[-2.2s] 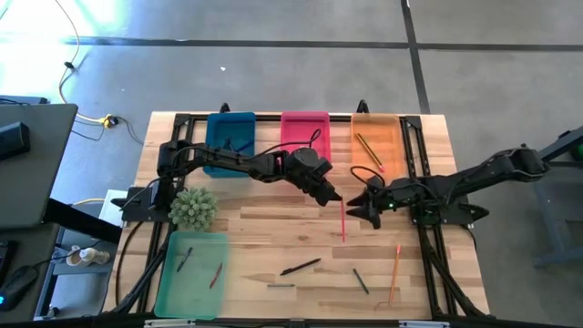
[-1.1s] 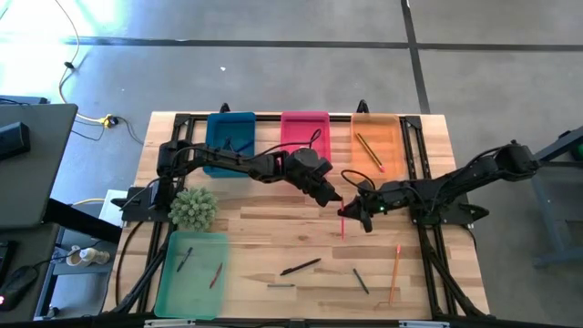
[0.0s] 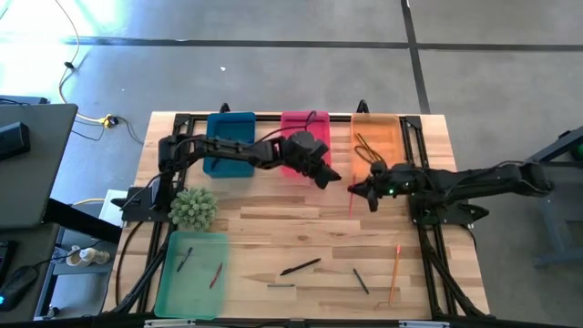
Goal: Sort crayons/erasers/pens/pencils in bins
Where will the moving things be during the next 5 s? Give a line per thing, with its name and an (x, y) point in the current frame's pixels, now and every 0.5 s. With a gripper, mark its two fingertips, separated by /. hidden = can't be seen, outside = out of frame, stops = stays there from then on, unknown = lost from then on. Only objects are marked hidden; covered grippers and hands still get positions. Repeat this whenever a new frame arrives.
pink pencil: (352, 195) (364, 158) (372, 149) (369, 153) stops
robot's left gripper: (338, 176)/(340, 179) (336, 164)/(337, 166) (315, 167)/(316, 168) (282, 180)/(282, 181) (274, 190)/(274, 190) (271, 195)/(273, 198) (254, 200)/(259, 208) (254, 209)/(257, 218) (257, 218)/(259, 227) (257, 229)/(259, 238) (253, 249)/(257, 258)
robot's right gripper: (347, 189)/(348, 189) (359, 153)/(360, 153) (369, 136)/(369, 136) (373, 144)/(374, 144) (373, 145)/(376, 143) (373, 144)/(379, 141) (370, 166)/(376, 164) (371, 191)/(377, 189) (359, 220)/(365, 218) (337, 232)/(342, 228) (347, 252)/(352, 245)

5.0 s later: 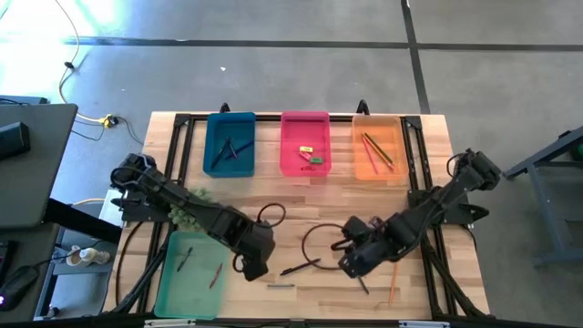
dark green crayon: (361, 281) hidden hidden hidden hidden hidden hidden (342, 280) (334, 275) (326, 272) (322, 272)
robot's left gripper: (253, 249)/(257, 258) (250, 261)/(252, 271) (251, 260)/(253, 270) (251, 259)/(253, 269) (251, 260)/(252, 270) (243, 271)/(243, 281) (251, 268)/(250, 278) (270, 269)/(267, 279) (294, 276)/(290, 286) (314, 270)/(311, 281) (322, 266)/(318, 277)
robot's right gripper: (347, 252)/(352, 245) (356, 270)/(363, 265) (359, 278)/(366, 273) (359, 286)/(366, 281) (361, 289)/(364, 288) (363, 289)/(363, 289) (361, 292)/(361, 292) (349, 289)/(349, 289) (334, 282)/(334, 282) (325, 277)/(325, 277) (320, 274)/(320, 274)

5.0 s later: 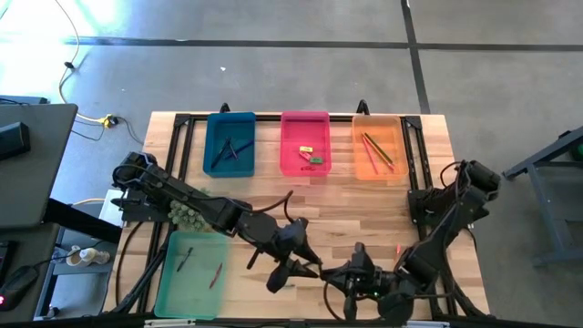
dark green crayon: (322, 272) (320, 269) (307, 262) (297, 257) hidden hidden hidden hidden hidden hidden hidden
robot's left gripper: (322, 266)/(318, 277) (321, 267)/(320, 270) (317, 264)/(317, 266) (286, 253)/(286, 254) (232, 246)/(232, 247) (200, 252)/(200, 253) (193, 264)/(194, 264) (194, 264)/(196, 267) (195, 265)/(199, 271) (209, 271)/(212, 277) (229, 258)/(231, 264)
robot's right gripper: (320, 274)/(320, 274) (317, 271)/(317, 271) (315, 275)/(317, 266) (321, 268)/(323, 257) (313, 259)/(314, 247) (304, 244)/(305, 232) (304, 240)/(304, 229) (304, 254)/(304, 244) (307, 262)/(306, 251) (315, 259)/(314, 248) (319, 265)/(317, 255)

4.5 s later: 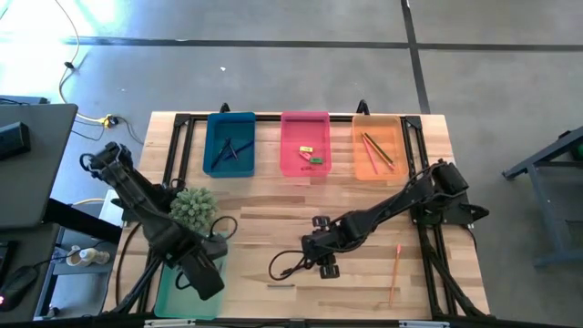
robot's left gripper: (209, 271)/(212, 277) (229, 258)/(231, 264) (230, 256)/(232, 263) (229, 258)/(231, 264) (227, 261)/(229, 267) (222, 266)/(224, 272) (220, 263)/(221, 272) (216, 248)/(218, 260) (227, 253)/(227, 265) (250, 257)/(249, 269) (267, 265)/(264, 277)
robot's right gripper: (315, 259)/(314, 248) (319, 265)/(317, 255) (320, 264)/(318, 256) (319, 264)/(318, 260) (319, 262)/(319, 261) (319, 262)/(319, 261) (318, 265)/(318, 264) (319, 271)/(319, 270) (318, 276)/(318, 275) (313, 284)/(314, 283) (309, 281)/(309, 280)

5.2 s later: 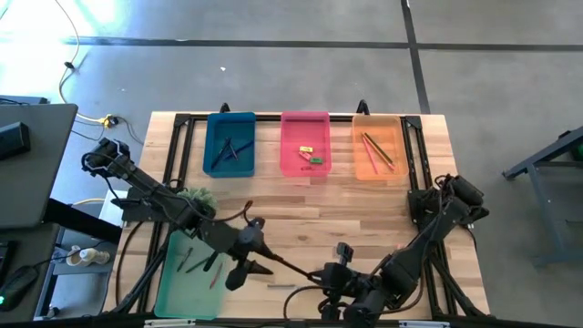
black pen: (291, 267) (302, 258) (299, 251) (299, 247) (297, 237) (291, 204) (272, 162) hidden hidden hidden hidden
robot's left gripper: (275, 263)/(271, 275) (292, 249)/(288, 262) (296, 240)/(291, 254) (296, 241)/(295, 244) (299, 234)/(299, 237) (296, 201)/(296, 202) (279, 157)/(279, 158) (256, 141)/(256, 142) (233, 140)/(234, 141) (231, 145)/(231, 146) (232, 150)/(234, 151)
robot's right gripper: (310, 277)/(310, 276) (309, 264)/(309, 263) (305, 256)/(306, 255) (302, 249)/(303, 248) (299, 243)/(302, 237) (302, 216)/(309, 206) (307, 182)/(313, 172) (313, 152)/(317, 143) (324, 137)/(328, 128) (326, 132)/(331, 124) (323, 140)/(327, 132)

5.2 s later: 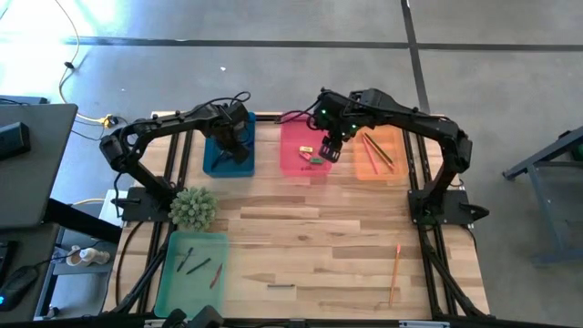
robot's left gripper: (231, 149)/(234, 152) (233, 139)/(238, 143) (242, 131)/(246, 136) (247, 143)/(251, 150) (241, 162)/(243, 171) (239, 180)/(239, 189) (239, 176)/(240, 185) (239, 175)/(240, 184) (240, 174)/(241, 183) (238, 176)/(239, 184) (224, 188)/(225, 197)
robot's right gripper: (326, 146)/(330, 138) (339, 166)/(343, 159) (350, 191)/(355, 184) (360, 206)/(368, 203) (365, 223)/(374, 220) (377, 241)/(386, 240) (389, 243)/(398, 242) (393, 247)/(403, 246) (395, 250)/(404, 248) (398, 248)/(399, 248) (396, 248)/(396, 247)

